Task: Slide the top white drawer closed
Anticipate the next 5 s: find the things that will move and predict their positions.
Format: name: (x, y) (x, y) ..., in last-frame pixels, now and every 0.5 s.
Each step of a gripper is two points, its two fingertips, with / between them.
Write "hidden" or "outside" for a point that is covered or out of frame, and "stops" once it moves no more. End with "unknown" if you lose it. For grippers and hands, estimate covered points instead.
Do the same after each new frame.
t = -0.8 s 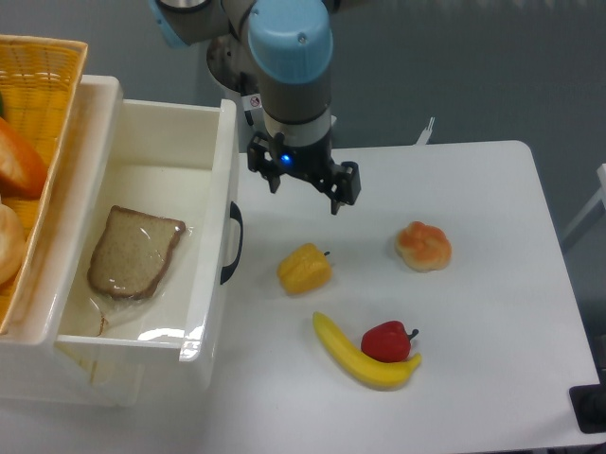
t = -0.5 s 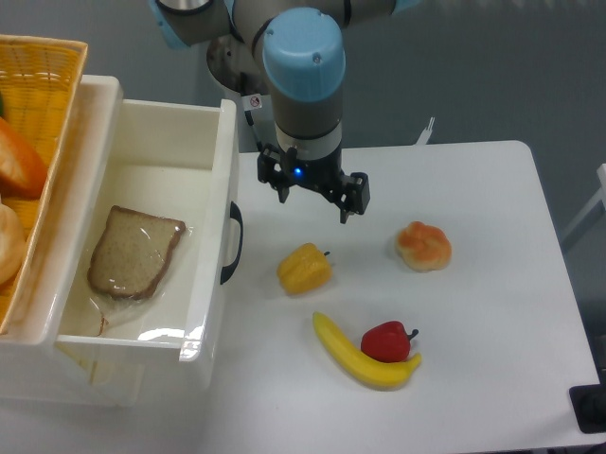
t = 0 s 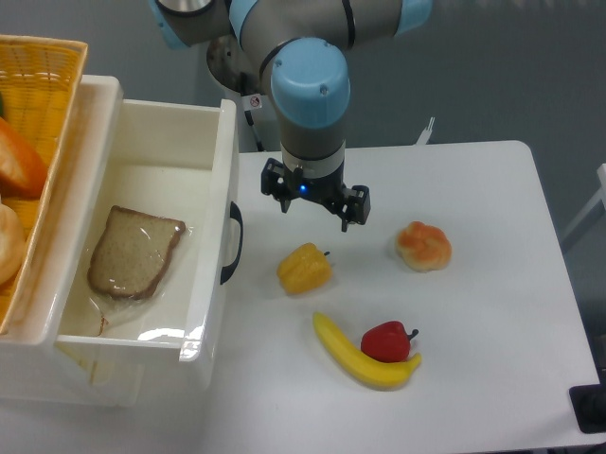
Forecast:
white drawer with black handle: (149, 236) (149, 236) (149, 236) (149, 236) (149, 236) (149, 236) (147, 236) (143, 235) (132, 234) (117, 232) (100, 231)
gripper: (343, 226)/(288, 208) (340, 228)/(285, 215) (340, 242)/(285, 234) (331, 256)/(278, 248) (323, 268)/(270, 258) (314, 274)/(262, 263) (308, 275)/(256, 264) (302, 276)/(250, 264) (289, 277)/(237, 264) (272, 278)/(220, 262) (253, 278)/(201, 260)

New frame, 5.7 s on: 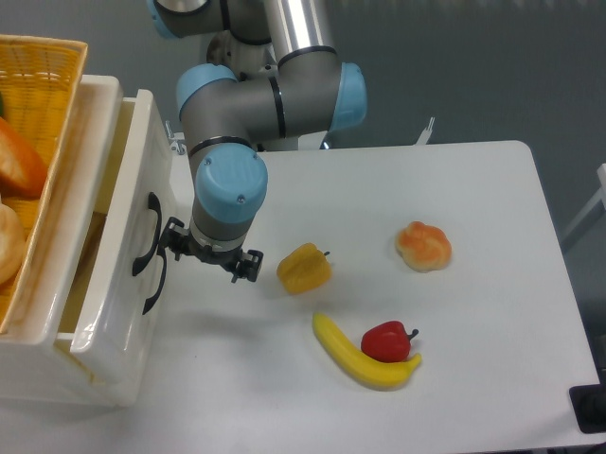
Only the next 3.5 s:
white drawer with black handle: (78, 229) (68, 228) (60, 227) stops
gripper: (233, 276)/(181, 256) (223, 275)/(171, 254) (214, 275)/(163, 252) (231, 277)/(179, 256) (321, 268)/(269, 242) (406, 213)/(354, 185) (451, 154)/(403, 124) (472, 120)/(427, 87)

